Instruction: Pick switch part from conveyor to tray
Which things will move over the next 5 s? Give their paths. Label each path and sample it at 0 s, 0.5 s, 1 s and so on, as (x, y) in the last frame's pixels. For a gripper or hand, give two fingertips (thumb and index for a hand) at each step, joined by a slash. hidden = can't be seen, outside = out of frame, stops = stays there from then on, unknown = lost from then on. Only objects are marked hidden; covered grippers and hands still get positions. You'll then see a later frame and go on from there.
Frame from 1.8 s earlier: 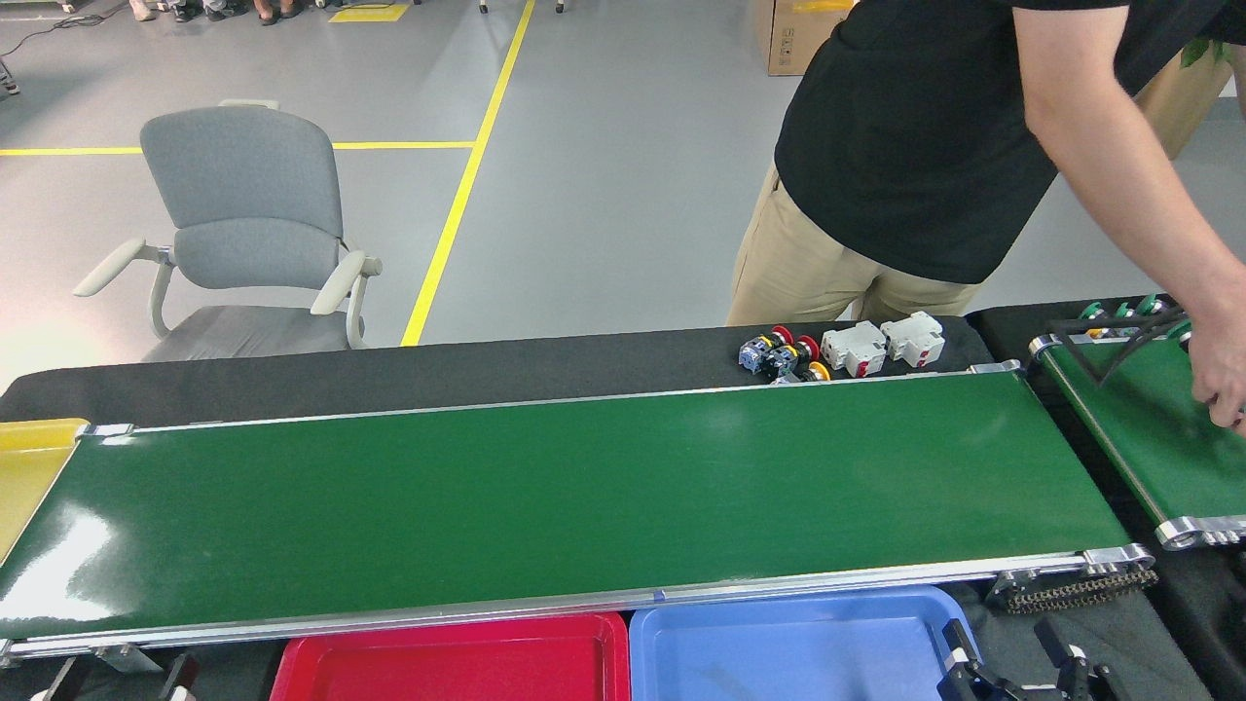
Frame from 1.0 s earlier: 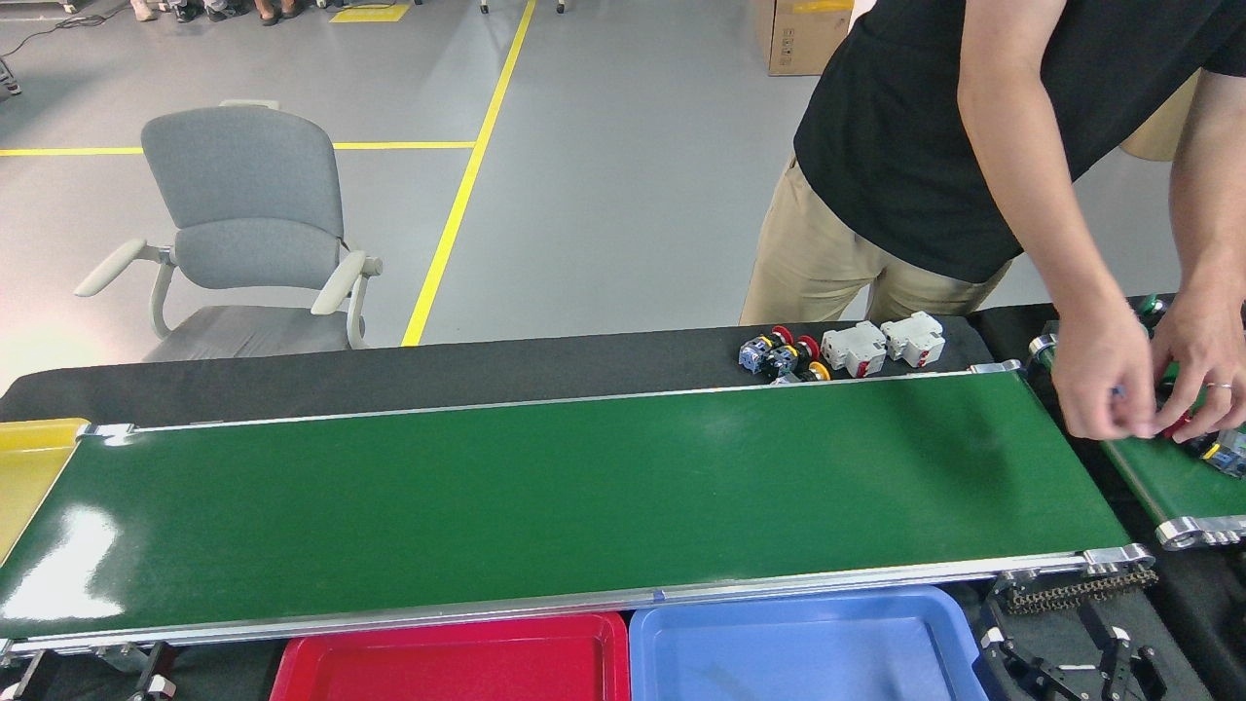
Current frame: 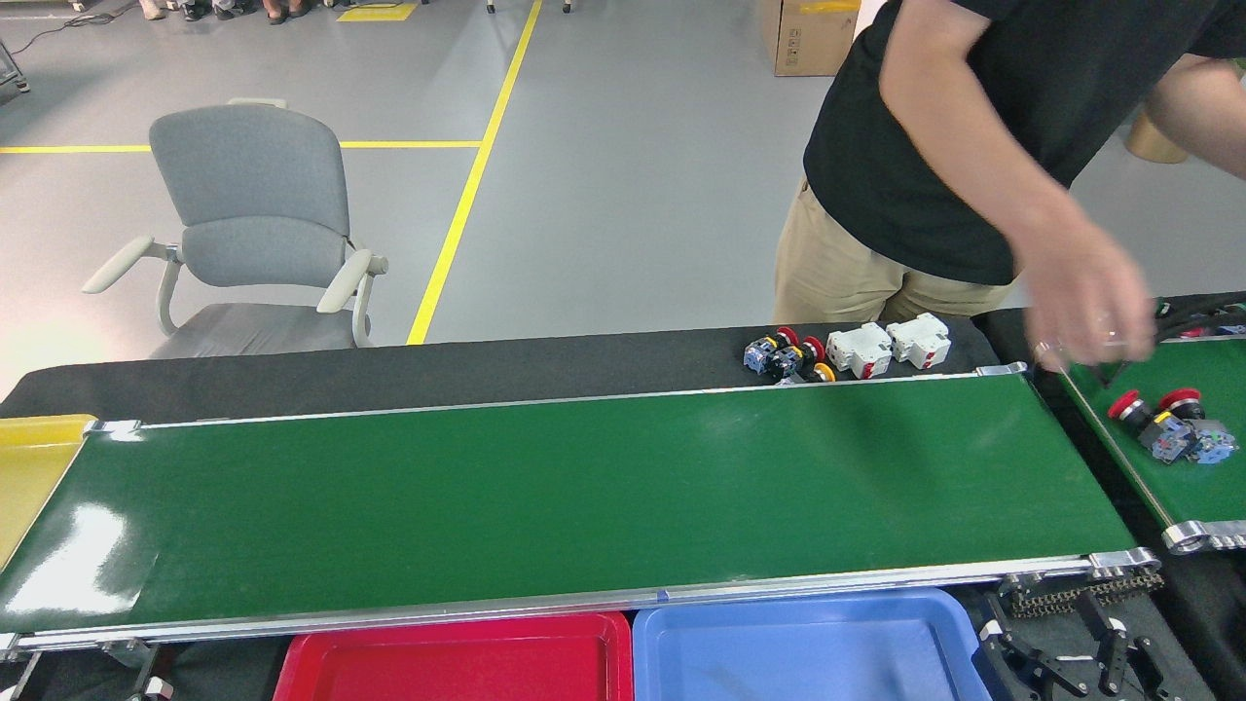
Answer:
red push-button switch: (1151, 426) (1072, 459) (1028, 463) (989, 467) (956, 470) (921, 465) (871, 444) (662, 565) (464, 687) (430, 686) (435, 685)
red push-button switch: (1197, 426) (1153, 432) (1072, 455) (1032, 459) (997, 463) (961, 464) (909, 448) hidden hidden hidden hidden
green push-button switch: hidden hidden (1228, 469) (1179, 473) (1111, 484) (1052, 494) (1012, 496) (972, 498) (928, 500) (889, 503) (852, 506)
green push-button switch: hidden hidden (1236, 409) (1199, 419) (1126, 433) (1063, 445) (1023, 449) (985, 451) (945, 454) (907, 456) (874, 459)
red push-button switch: (771, 349) (776, 350) (773, 352) (949, 270) (1092, 348) (1171, 413) (1119, 422) (1054, 454) (1010, 479) (972, 483) (939, 486)
red push-button switch: (798, 356) (804, 356) (802, 358) (947, 290) hidden hidden hidden hidden (1194, 477) (1135, 492) (1095, 505)
white circuit breaker: (859, 350) (866, 350) (870, 354) (1066, 263) (1175, 348) (1232, 419) (1206, 421) (1165, 424) (1115, 433) (1077, 448) (1047, 456)
white circuit breaker: (919, 341) (924, 343) (921, 346) (1060, 218) hidden hidden hidden hidden hidden hidden (1238, 395)
yellow push-button switch: (808, 376) (813, 376) (810, 376) (815, 376) (819, 376) (824, 376) (824, 377) (936, 342) hidden hidden hidden
hand on the left: (1133, 327)/(1137, 356) (804, 300)/(773, 325) (818, 348)/(802, 368) (977, 252)/(966, 292) outside outside outside (993, 288)/(957, 324) (1100, 271)/(1083, 305) (1151, 298)/(1145, 324) (1156, 321)/(1149, 346)
hand on the right: outside (1024, 271)/(1020, 298) (891, 353)/(915, 369) (1071, 220)/(1087, 264) outside outside outside outside outside (1223, 282)/(1238, 304) (1181, 298)/(1219, 323)
robot's left gripper: (61, 655)/(167, 651) (59, 656)/(164, 652) (58, 655)/(164, 651) (63, 650)/(168, 647) (66, 644)/(170, 641) (69, 632)/(172, 629) (70, 634)/(173, 631) (70, 633)/(173, 630) (85, 652)/(186, 654) (98, 654)/(197, 659) (96, 652)/(195, 658)
robot's right gripper: (1085, 600)/(994, 600) (1080, 586)/(990, 585) (1075, 575)/(987, 573) (1072, 521)/(985, 518) (1015, 506)/(935, 503) (996, 486)/(918, 485) (910, 461)/(904, 462) (622, 535)/(580, 605) (685, 536)/(626, 598) (1015, 594)/(924, 582) (901, 512)/(823, 507)

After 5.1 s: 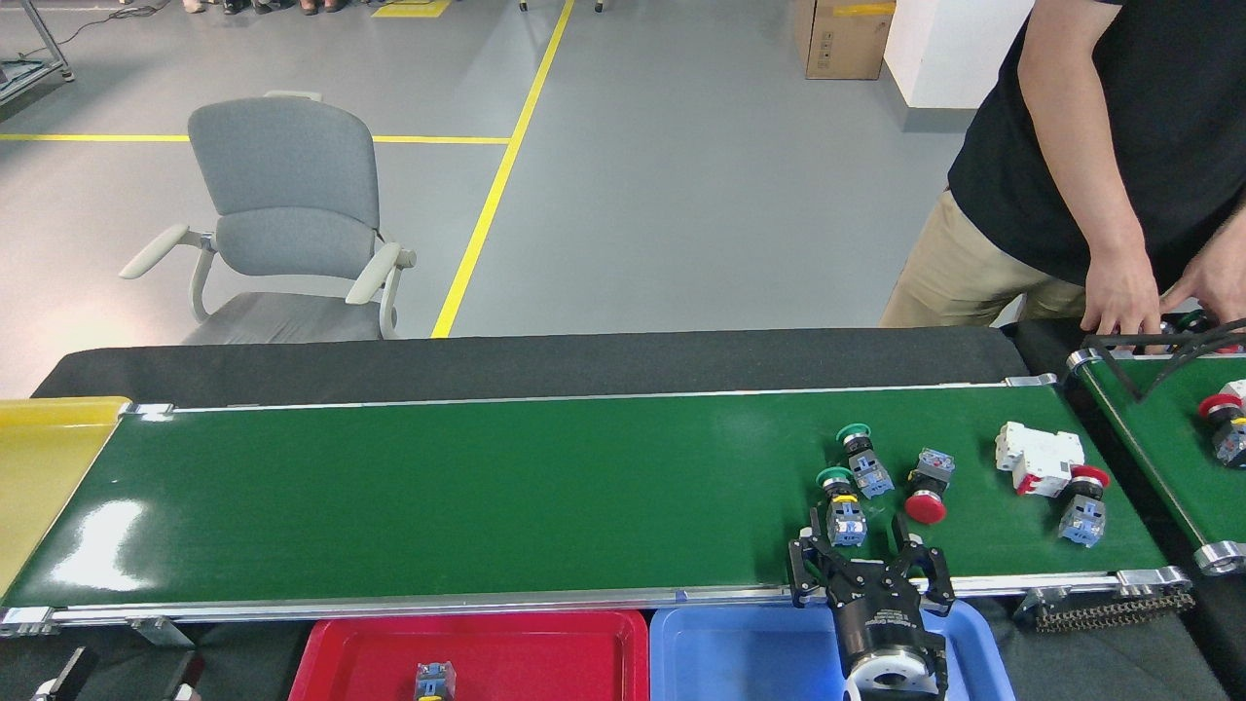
green push-button switch: (841, 506) (730, 509) (560, 649) (549, 658) (552, 657) (563, 653) (567, 652) (565, 652) (563, 654) (570, 652) (585, 649)
green push-button switch: (864, 460) (840, 462) (802, 463) (758, 465) (726, 467) (696, 467) (660, 460) (499, 648) hidden hidden hidden
red push-button switch: (929, 487) (887, 489) (848, 489) (805, 491) (771, 491) (731, 471) (689, 455) (528, 618) hidden hidden hidden
red push-button switch: (1084, 506) (1043, 508) (1002, 510) (957, 510) (925, 513) (893, 518) (858, 521) (816, 520) (767, 520) (736, 520) (715, 515)
white circuit breaker: (1038, 458) (1000, 460) (963, 460) (920, 461) (889, 465) (861, 470) (828, 471) (789, 471) (743, 471) (716, 471) (695, 468)
white circuit breaker: (1238, 395) (1214, 417) (1187, 428) (1165, 438) (1117, 455) (1089, 475) (1057, 481) (1018, 481) (971, 479) (946, 483) (922, 489)
red push-button switch: (1228, 428) (1177, 433) (1066, 460) (1023, 461) (991, 466) (964, 473) (930, 475) (890, 475) (843, 473) (815, 477) (791, 479)
yellow push-button switch: hidden hidden hidden (1230, 460) (1210, 474) (1194, 517) (1160, 542) (1116, 545) (1067, 543) (1037, 549) (1010, 557)
green push-button switch: hidden (1182, 306) hidden hidden (1232, 413) (1221, 428) (1203, 440) (1142, 451) (1106, 461) (1087, 467) (1067, 477)
green push-button switch: hidden (1215, 298) hidden hidden hidden hidden (1236, 450) (1212, 469) (1141, 480) (1117, 499) (1095, 510)
green push-button switch: hidden hidden hidden hidden hidden hidden hidden hidden hidden (1236, 481) (1199, 500)
hand on the left: (1156, 321)/(1149, 347) (1156, 298)/(1114, 335) outside (1242, 327)/(1219, 358) outside (1227, 269)/(1205, 302) (1135, 251)/(1112, 275) (1177, 266)/(1161, 296) (1234, 332)/(1204, 361) outside (1230, 276)/(1219, 308)
hand on the right: (1164, 304)/(1211, 331) (1176, 280)/(1227, 321) outside outside outside outside outside outside outside outside outside
robot's left gripper: (96, 652)/(195, 658) (96, 651)/(195, 657) (96, 650)/(195, 655) (156, 621)/(249, 634) (159, 619)/(252, 632) (160, 605)/(252, 618) (181, 593)/(271, 608) (181, 594)/(271, 608) (194, 611)/(284, 623) (403, 543)/(478, 587) (400, 524)/(477, 562)
robot's right gripper: (869, 511)/(836, 510) (734, 513)/(727, 515) (668, 559)/(599, 622) (970, 591)/(879, 585) (811, 504)/(731, 518) (748, 464)/(673, 482) (680, 464)/(679, 464) (543, 584)/(477, 666) (772, 569)/(687, 594) (843, 549)/(753, 550) (729, 493)/(709, 494)

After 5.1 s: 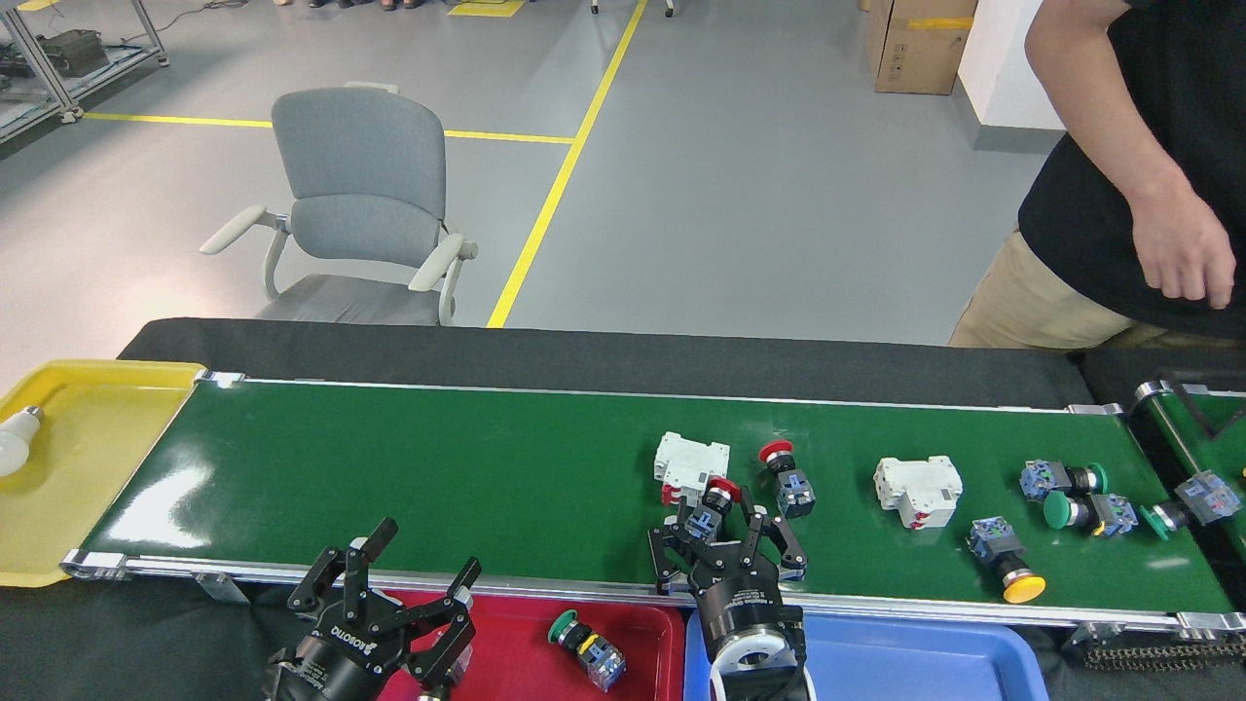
green push-button switch: (588, 648) (584, 650) (580, 652) (565, 652) (532, 640) (524, 641) (538, 638) stops
red push-button switch: (711, 514) (696, 516) (590, 626) (619, 644) (612, 677) (608, 674) (619, 674) (625, 674) stops
white circuit breaker: (691, 467) (645, 466) (605, 464) (540, 465) (501, 467) (460, 467) (500, 478) (655, 570) (751, 674) stops
white circuit breaker: (917, 491) (875, 489) (831, 483) (764, 477) (725, 477) (676, 477) (654, 477) (622, 477) (590, 477) (546, 477) (518, 474)
red push-button switch: (786, 479) (744, 477) (703, 473) (638, 473) (597, 473) (548, 475) (529, 467) (501, 466) (467, 467) (426, 467) (398, 461)
yellow push-button switch: (1005, 559) (961, 557) (913, 551) (842, 543) (800, 541) (747, 539) (721, 542) (690, 543) (654, 541) (609, 541) (574, 538)
green push-button switch: (1063, 479) (1021, 477) (977, 470) (908, 462) (868, 460) (819, 458) (799, 462) (768, 463) (734, 463) (692, 463) (664, 462)
green push-button switch: (1090, 512) (1046, 510) (1001, 505) (930, 493) (887, 491) (836, 487) (815, 493) (784, 497) (747, 495) (706, 495) (673, 495)
green push-button switch: (1192, 504) (1133, 495) (1086, 487) (1014, 473) (973, 471) (920, 468) (902, 474) (874, 477) (839, 477) (796, 477) (767, 477)
yellow push-button switch: hidden (1195, 508) (1143, 503) (1066, 489) (1023, 487) (971, 481) (953, 490) (923, 495) (888, 497) (842, 495) (811, 496)
red push-button switch: hidden hidden (1228, 526) (1120, 551) (1072, 549) (1018, 544) (997, 555) (967, 558) (952, 553) (884, 545) (540, 678)
red push-button switch: hidden hidden hidden (1195, 428) (1116, 428) (1055, 417) (1045, 431) (1020, 438) (987, 440) (944, 438) (916, 441)
green push-button switch: hidden hidden hidden hidden hidden (1207, 479) (1154, 503) (1107, 515) (1071, 518) (1027, 514) (996, 521)
hand on the left: (1230, 276)/(1219, 308) (1201, 284)/(1191, 313) (1097, 284)/(1076, 312) (1117, 332)/(1094, 352) (1110, 335)/(1085, 354) (1093, 329)/(1070, 349) (1124, 340)/(1099, 359) (1140, 345)/(1115, 364) (1147, 347)/(1119, 368) (1141, 345)/(1116, 364) (1161, 355)/(1134, 374)
hand on the right: outside outside outside (1174, 312)/(1227, 345) (1176, 321)/(1219, 343) (1159, 314)/(1200, 350) (1191, 327)/(1224, 345) (1208, 333)/(1237, 343) (1215, 333)/(1240, 345) (1210, 333)/(1238, 343) (1230, 341)/(1242, 354)
robot's left gripper: (398, 525)/(474, 563) (394, 536)/(470, 573) (386, 539)/(463, 576) (461, 492)/(534, 525) (457, 479)/(527, 502) (455, 476)/(466, 477) (469, 459)/(476, 461) (660, 618)/(667, 625) (707, 632)/outside (335, 546)/(422, 563) (250, 551)/(335, 566)
robot's right gripper: (723, 493)/(710, 494) (707, 510)/(700, 511) (627, 602)/(544, 658) (611, 609)/(601, 616) (684, 577)/(604, 633) (987, 639)/(893, 635) (1019, 643)/(925, 637) (1043, 597)/(949, 586) (964, 553)/(959, 552) (882, 541)/(879, 542) (643, 601)/(591, 686)

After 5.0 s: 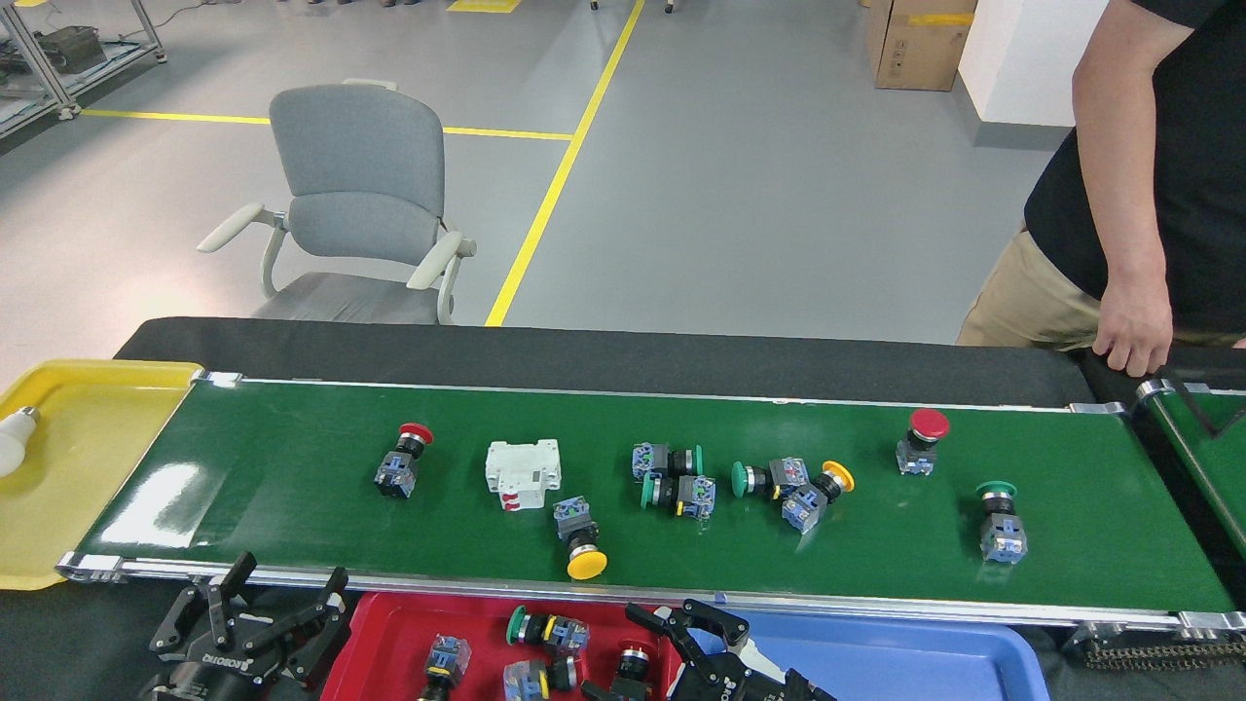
red push-button switch: (444, 670) (407, 681) (407, 680) (419, 677) (421, 671) (411, 671) (389, 678) (366, 687) (362, 689) (370, 687) (375, 685)
green push-button switch: (547, 631) (509, 646) (506, 645) (518, 639) (522, 640) (520, 644) (506, 647) (483, 655) (479, 657) (487, 654) (492, 652)
red push-button switch: (631, 676) (598, 678) (596, 676) (606, 674) (618, 675) (622, 676) (615, 678) (596, 679) (592, 680) (600, 680) (605, 680)
white circuit breaker: (755, 674) (722, 670) (720, 668) (731, 669) (741, 672) (744, 674) (734, 673) (713, 670) (709, 670) (717, 670) (722, 670)
white circuit breaker: (522, 473) (434, 486) (393, 487) (375, 480) (347, 475) (311, 474) (256, 481) (177, 502) (134, 509) (105, 504) (71, 504)
red push-button switch: (403, 460) (308, 480) (268, 481) (299, 457) (380, 557) (452, 663) (427, 679) (407, 685) (403, 686) (410, 683) (414, 682)
yellow push-button switch: (578, 537) (490, 547) (447, 547) (422, 542) (389, 537) (351, 537) (293, 545) (214, 567) (187, 573) (248, 605) (347, 689)
green push-button switch: (668, 461) (580, 463) (541, 463) (519, 461) (490, 459) (455, 458) (401, 464) (328, 478) (286, 481) (254, 479) (224, 476)
green push-button switch: (677, 495) (590, 496) (549, 497) (524, 494) (493, 492) (458, 491) (403, 497) (329, 511) (285, 516) (252, 513) (221, 511)
green push-button switch: (771, 477) (681, 473) (640, 473) (617, 472) (587, 471) (552, 472) (497, 476) (426, 486) (383, 489) (351, 488) (318, 485)
yellow push-button switch: (816, 497) (726, 487) (685, 487) (660, 488) (629, 489) (593, 489) (538, 493) (467, 500) (423, 504) (389, 504) (355, 503)
red push-button switch: (543, 678) (474, 687) (471, 686) (485, 683) (495, 682) (500, 683) (494, 687) (470, 693) (465, 693) (472, 692) (480, 688)
red push-button switch: (921, 442) (826, 427) (786, 426) (764, 429) (735, 431) (702, 432) (649, 433) (577, 436) (537, 438) (504, 438) (473, 439)
green push-button switch: (1001, 522) (904, 500) (860, 498) (845, 501) (696, 599) (568, 681) (563, 684) (543, 687) (541, 687) (548, 687) (556, 687)
hand on the left: (1164, 356)/(1137, 376) (1089, 329)/(1066, 346) (1084, 327)/(1061, 345) (1109, 337)/(1084, 354) (1129, 344)/(1103, 361) (1135, 346)/(1108, 364) (1117, 340)/(1092, 358) (1073, 325)/(1050, 342) (1064, 320)/(1041, 338) (1077, 325)/(1054, 342) (1088, 329)/(1065, 347)
hand on the right: (1234, 343)/(1244, 354) (1155, 312)/(1195, 345) (1149, 310)/(1190, 345) (1174, 320)/(1216, 349) (1195, 329)/(1233, 348) (1202, 332)/(1236, 348) (1184, 324)/(1223, 350) (1136, 306)/(1178, 340) (1126, 301)/(1169, 336) (1140, 305)/(1183, 340) (1153, 310)/(1195, 345)
robot's left gripper: (252, 555)/(338, 569) (226, 512)/(305, 518) (226, 481)/(284, 477) (297, 455)/(301, 455) (391, 583)/(430, 611) (352, 596)/(419, 639) (210, 599)/(299, 602) (180, 594)/(271, 592) (159, 561)/(193, 557) (273, 609)/(327, 622) (325, 666)/(400, 697)
robot's right gripper: (643, 602)/(592, 687) (947, 591)/(861, 594) (940, 525)/(854, 523) (850, 490)/(842, 490) (721, 531)/(647, 579) (690, 546)/(619, 607) (1128, 634)/(1028, 620) (1140, 640)/(1039, 624) (1132, 637)/(1032, 623) (1133, 637)/(1033, 622) (1068, 621)/(978, 627)

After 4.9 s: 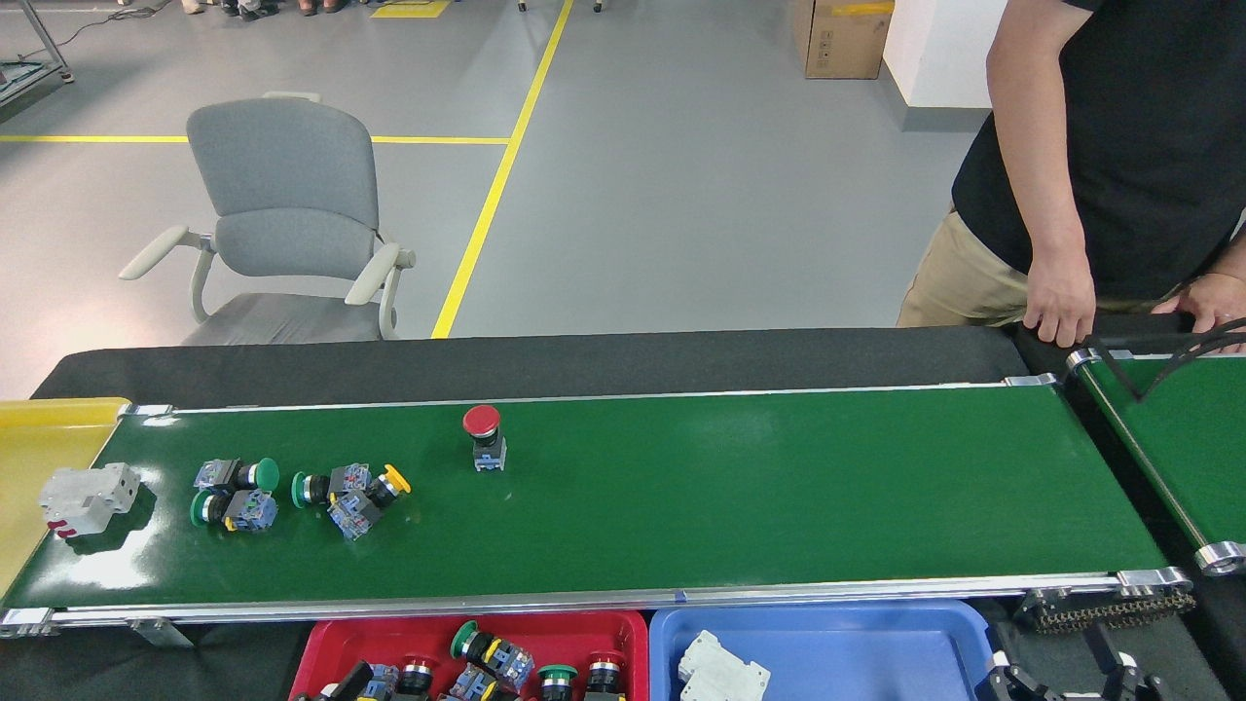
green push-button switch: (493, 652) (491, 652) (482, 657) (473, 661) (471, 661) (474, 660) (479, 659) (479, 658) (473, 659) (450, 667) (430, 675)
red push-button switch: (605, 680) (604, 680) (595, 680) (586, 680) (584, 680) (587, 680) (592, 680) (592, 680) (586, 680) (565, 681) (547, 682)
white circuit breaker: (722, 670) (722, 670) (712, 670) (703, 670) (701, 670) (704, 670) (710, 670) (710, 670) (703, 669) (680, 666) (661, 664)
white circuit breaker: (90, 498) (24, 518) hidden hidden hidden hidden hidden hidden hidden hidden hidden
red push-button switch: (415, 682) (413, 682) (403, 684) (395, 687) (392, 687) (394, 687) (400, 686) (398, 687) (391, 687) (371, 692) (354, 697)
green push-button switch: (236, 475) (194, 477) (136, 490) (82, 500) (36, 505) hidden hidden hidden hidden hidden hidden
green push-button switch: (234, 510) (189, 512) (129, 525) (74, 537) (36, 542) (9, 535) (7, 537) (5, 551) hidden hidden hidden
green push-button switch: (331, 485) (288, 486) (230, 497) (177, 508) (140, 507) (112, 504) (86, 500) (52, 506) (22, 519) hidden hidden
yellow push-button switch: (368, 502) (325, 504) (265, 511) (212, 521) (182, 518) (261, 586) (394, 669) (425, 692) (419, 693) hidden hidden
red push-button switch: (481, 687) (479, 689) (470, 691) (462, 693) (460, 693) (462, 693) (469, 692) (470, 691) (463, 691) (439, 695) hidden
red push-button switch: (485, 438) (443, 440) (389, 446) (336, 452) (294, 457) (258, 460) (228, 458) (190, 460) (138, 466) (56, 480) hidden
green push-button switch: (557, 687) (555, 687) (546, 689) (539, 689) (536, 689) (538, 689) (544, 689) (544, 689) (537, 688) (516, 689) (498, 691)
hand on the left: (1088, 329)/(1065, 347) (1088, 329)/(1065, 347) (1068, 323)/(1045, 341) (1051, 317)/(1028, 335) (1045, 315)/(1023, 333) (1049, 317)/(1026, 334) (1061, 320)/(1038, 338) (1062, 321)/(1039, 339) (1050, 318)/(1027, 335) (1006, 304)/(985, 322) (963, 293)/(945, 311)
hand on the right: (1153, 310)/(1195, 345) (1153, 310)/(1195, 345) (1131, 302)/(1173, 338) (1112, 297)/(1156, 331) (1105, 295)/(1149, 328) (1109, 295)/(1153, 328) (1122, 299)/(1166, 333) (1122, 300)/(1166, 335) (1110, 296)/(1154, 330) (1063, 282)/(1106, 314) (1019, 269)/(1059, 299)
robot's left gripper: (358, 672)/outside (166, 665)/(261, 666) (133, 555)/(225, 557) (139, 538)/(225, 534) (169, 517)/(192, 514) (279, 598)/(289, 599) outside (119, 623)/(216, 618) (83, 509)/(167, 489) (39, 491)/(128, 464) outside
robot's right gripper: (1094, 630)/(1000, 628) (1004, 590)/(918, 597) (972, 582)/(886, 588) (972, 582)/(886, 589) (967, 583)/(881, 591) (972, 585)/(886, 592) (980, 585)/(894, 591) (980, 582)/(894, 588) (980, 576)/(894, 583) (968, 559)/(883, 568) (893, 524)/(814, 544)

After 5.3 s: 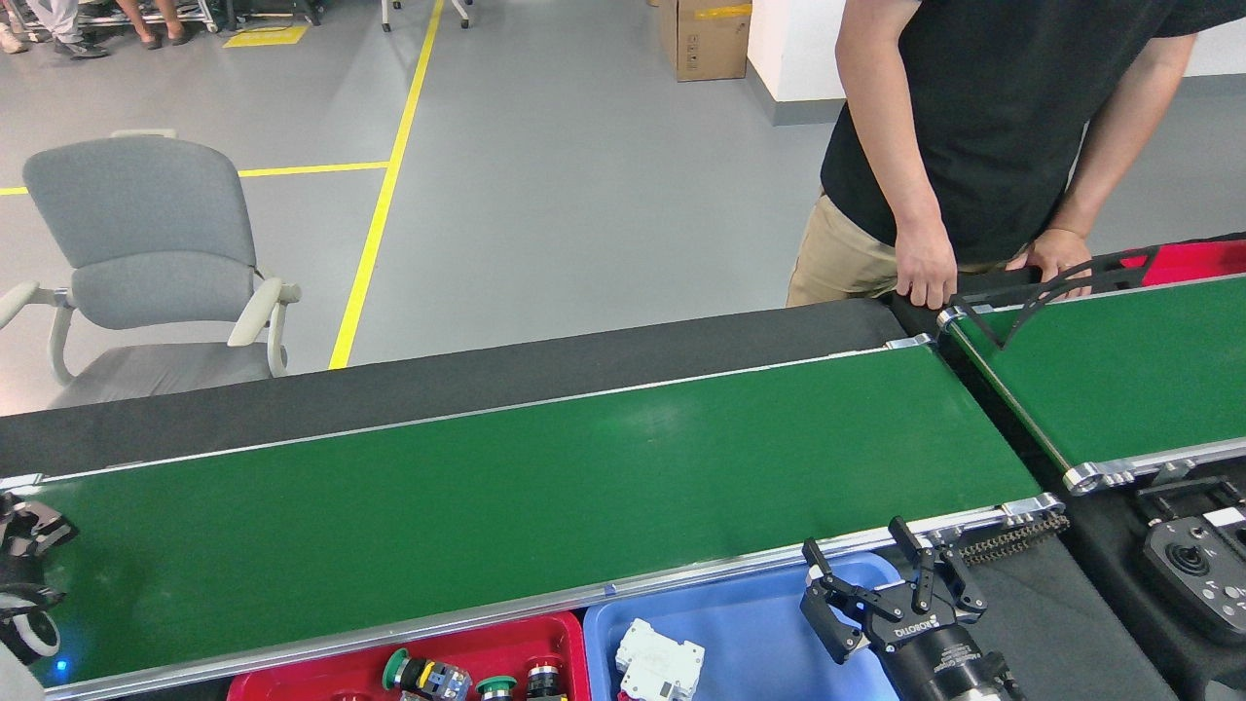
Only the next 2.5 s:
green push-button switch: (426, 676) (467, 662) (487, 657) stops
red push-button switch: (545, 682) (581, 680) (598, 680) stops
white circuit breaker: (658, 664) (697, 666) (717, 668) stops
red push-button switch: (350, 697) (384, 688) stops
red push-button switch: hidden (271, 528) (458, 650) (423, 654) stops
green push-button switch: (495, 691) (533, 689) (550, 687) stops
hand on the left: (952, 292)/(934, 310) (1027, 311)/(1006, 327) (1069, 322)/(1045, 340) (1008, 304)/(988, 323) (804, 248)/(793, 268) (679, 235)/(669, 252)
hand on the right: (1007, 267)/(1047, 296) (1085, 289)/(1127, 321) (1130, 302)/(1173, 337) (1118, 298)/(1158, 327) (1006, 263)/(1025, 277) outside
robot's left gripper: outside/(7, 503) (317, 517)/(335, 523) (424, 627)/(489, 670) (118, 636)/(218, 624) (111, 666)/(214, 659) (110, 655)/(213, 652)
robot's right gripper: (893, 525)/(814, 544) (967, 540)/(882, 548) (977, 555)/(890, 562) (982, 553)/(894, 560) (983, 558)/(896, 564) (1024, 582)/(933, 591)

